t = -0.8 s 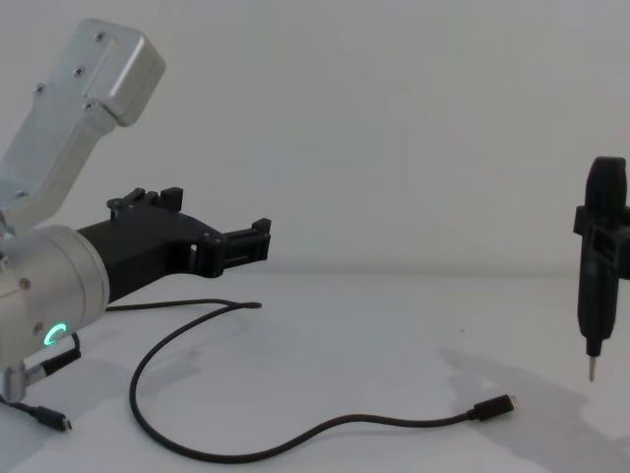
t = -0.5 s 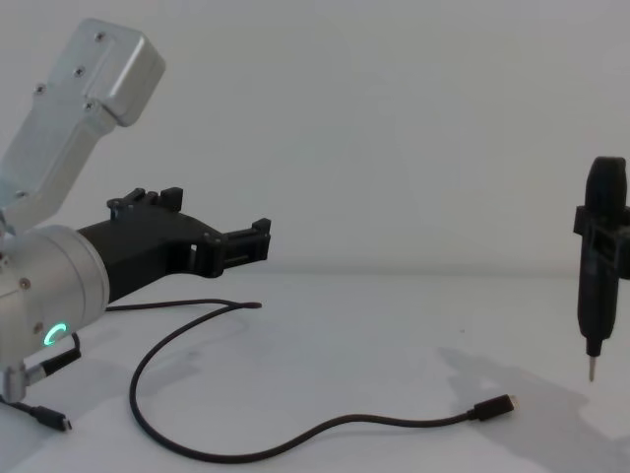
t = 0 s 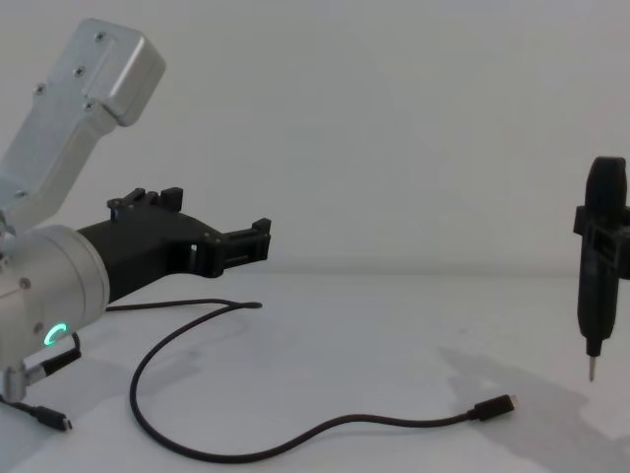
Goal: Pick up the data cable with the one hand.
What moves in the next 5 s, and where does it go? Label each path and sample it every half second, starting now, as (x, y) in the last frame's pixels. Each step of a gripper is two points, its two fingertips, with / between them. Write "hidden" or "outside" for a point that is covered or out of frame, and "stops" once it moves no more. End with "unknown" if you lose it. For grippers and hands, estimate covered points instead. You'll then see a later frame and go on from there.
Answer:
left gripper: (264, 229)/(174, 197) (311, 238)/(227, 206) (358, 247)/(279, 215) (404, 277)/(334, 242) (418, 328)/(359, 284) (410, 384)/(362, 326) (403, 440)/(366, 369) (408, 438)/(365, 376) (407, 444)/(362, 383) (410, 449)/(363, 389) (414, 452)/(368, 399)

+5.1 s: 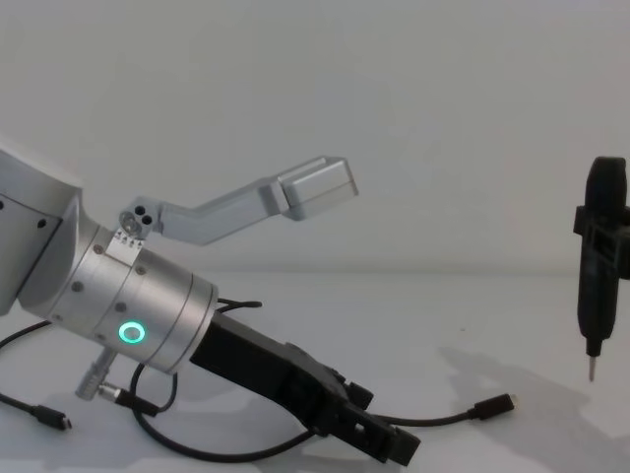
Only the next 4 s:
black data cable: (232, 386) (230, 388) (228, 389) (225, 390) (236, 372) (255, 344) (261, 335) (265, 331) (266, 330)
black test pen: (600, 261) (601, 258) (602, 254) (602, 250) (610, 156) (610, 116) (606, 113) (601, 111) (601, 113)
left gripper: (414, 452)/(369, 401) (406, 443)/(375, 406) (398, 433)/(381, 411) (390, 424)/(387, 416) (411, 375)/(407, 368) (448, 319)/(444, 312) (458, 305)/(454, 298) (464, 297)/(460, 289) (466, 295)/(462, 287)
right gripper: (580, 221)/(603, 216) (580, 217)/(604, 212) (581, 213)/(605, 209) (582, 210)/(605, 205) (596, 114)/(618, 112) (600, 68)/(622, 69) (596, 65)/(618, 66) (591, 64)/(613, 65) (589, 67)/(612, 68)

